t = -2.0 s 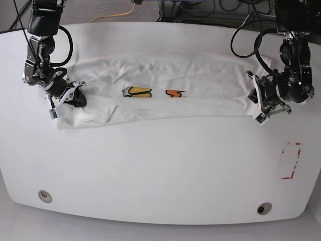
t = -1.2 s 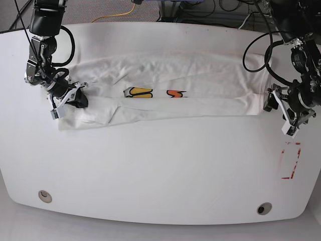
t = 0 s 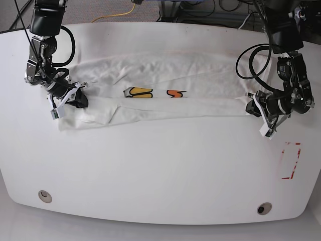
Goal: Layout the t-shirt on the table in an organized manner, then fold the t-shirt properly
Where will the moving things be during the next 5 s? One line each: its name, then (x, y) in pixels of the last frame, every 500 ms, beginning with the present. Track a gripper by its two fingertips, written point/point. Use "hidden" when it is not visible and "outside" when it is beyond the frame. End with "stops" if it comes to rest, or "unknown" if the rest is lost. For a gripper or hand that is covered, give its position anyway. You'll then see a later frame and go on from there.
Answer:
robot's left gripper: (252, 116)/(247, 114) (255, 108)/(253, 106) (262, 94)/(259, 92) (269, 81)/(267, 79) (276, 77)/(274, 75) (293, 83)/(286, 78) (299, 108)/(290, 102) (280, 111)/(270, 108) (307, 92)/(298, 92) (295, 77)/(287, 78) (281, 88)/(268, 88)
robot's right gripper: (86, 107)/(84, 107) (85, 109)/(84, 109) (85, 109)/(84, 109) (86, 109)/(84, 109) (86, 108)/(84, 109) (87, 110)/(73, 113) (91, 125)/(66, 134) (99, 128)/(76, 137) (92, 114)/(90, 115) (95, 108)/(93, 108) (95, 108)/(93, 108)

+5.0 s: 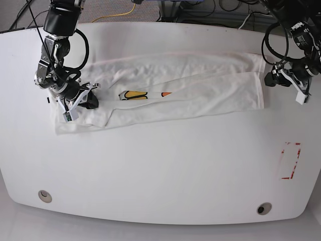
white t-shirt: (157, 89) (157, 89) (157, 89) (156, 89) (154, 90) (149, 93) (139, 95) (132, 95) (128, 95) stops
robot's left gripper: (281, 88)/(268, 88) (268, 85)/(256, 85) (255, 91)/(244, 89) (248, 88)/(243, 88) (245, 89)/(243, 88) (223, 108)/(221, 107) (184, 111)/(182, 109) (168, 106)/(166, 104) (165, 103)/(163, 101) (133, 111)/(129, 108) (106, 125)/(101, 119)

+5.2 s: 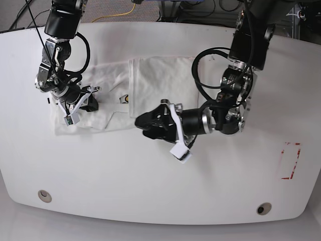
white t-shirt: (125, 95) (125, 95) (125, 95) (125, 95) (125, 95) (130, 95) (139, 95) stops
robot's left gripper: (139, 135)/(133, 127) (163, 118)/(159, 113) (166, 99)/(166, 98) (187, 104)/(186, 103) (222, 114)/(221, 114) (232, 114)/(231, 113) stops
robot's right gripper: (96, 111)/(94, 112) (99, 116)/(97, 116) (103, 116)/(101, 116) (112, 130)/(92, 138) (131, 119)/(106, 128) (135, 108)/(112, 115) (151, 104)/(128, 114) (146, 112)/(124, 122) (165, 105)/(144, 117) (164, 106)/(145, 117) (155, 111)/(153, 112)

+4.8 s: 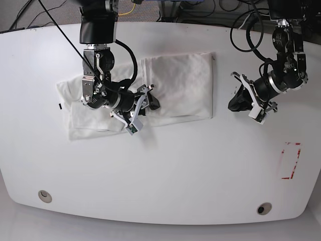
white t-shirt: (140, 94) (139, 96) (134, 103) (133, 105) (133, 104) (133, 104) (133, 104) (133, 104) (129, 103) (127, 103) (131, 103)
robot's left gripper: (231, 112)/(230, 111) (231, 112)/(230, 111) (231, 110)/(230, 109) (230, 109)/(230, 109) (230, 109)/(229, 108) (216, 123)/(214, 122) (204, 122)/(202, 120) (198, 114)/(196, 112) (191, 106)/(188, 104) (190, 106)/(188, 104) (196, 106)/(194, 104)
robot's right gripper: (158, 108)/(149, 114) (154, 117)/(152, 118) (152, 128)/(151, 129) (152, 133)/(150, 134) (158, 120)/(142, 130) (149, 130)/(123, 149) (134, 114)/(108, 131) (123, 115)/(96, 130) (85, 125)/(59, 130) (66, 127)/(47, 125) (53, 127)/(38, 120)

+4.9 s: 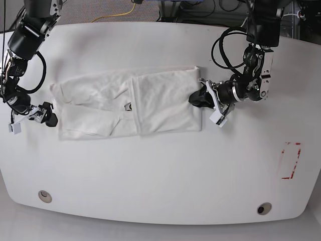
white t-shirt: (130, 103) (135, 103) (143, 103) (146, 102) (146, 103) (146, 103) (150, 104) (159, 105) (163, 105) stops
robot's left gripper: (195, 106)/(193, 104) (203, 106)/(201, 104) (212, 106)/(210, 104) (213, 106)/(211, 104) (213, 106)/(211, 104) (211, 106)/(209, 104) (202, 104)/(200, 102) (197, 104)/(195, 103) stops
robot's right gripper: (54, 127)/(37, 121) (60, 119)/(45, 111) (75, 122)/(61, 115) (95, 116)/(78, 113) (90, 110)/(87, 109) (86, 117)/(84, 117) (101, 124)/(98, 124) (144, 130)/(141, 131) (154, 129)/(152, 130) (182, 112)/(166, 122) (193, 110)/(169, 129)

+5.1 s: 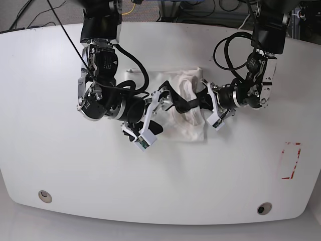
white t-shirt: (166, 105) (168, 105) (169, 105) (169, 105) (169, 105) (171, 102) (176, 87) (177, 81) (176, 81) (176, 83) (177, 89)
robot's left gripper: (196, 107)/(194, 105) (214, 135)/(212, 133) (234, 168)/(231, 167) (175, 130)/(172, 128) (176, 97)/(173, 96) (200, 101)/(197, 100) (221, 116)/(219, 115) (212, 137)/(209, 135) (198, 90)/(196, 88) (202, 74)/(200, 72) (191, 104)/(189, 103)
robot's right gripper: (186, 111)/(162, 130) (159, 116)/(135, 133) (143, 133)/(117, 151) (138, 153)/(133, 157) (146, 149)/(146, 149) (150, 128)/(149, 128) (149, 105)/(149, 106) (153, 122)/(153, 122) (149, 126)/(148, 127) (149, 110)/(149, 111) (151, 92)/(151, 92)

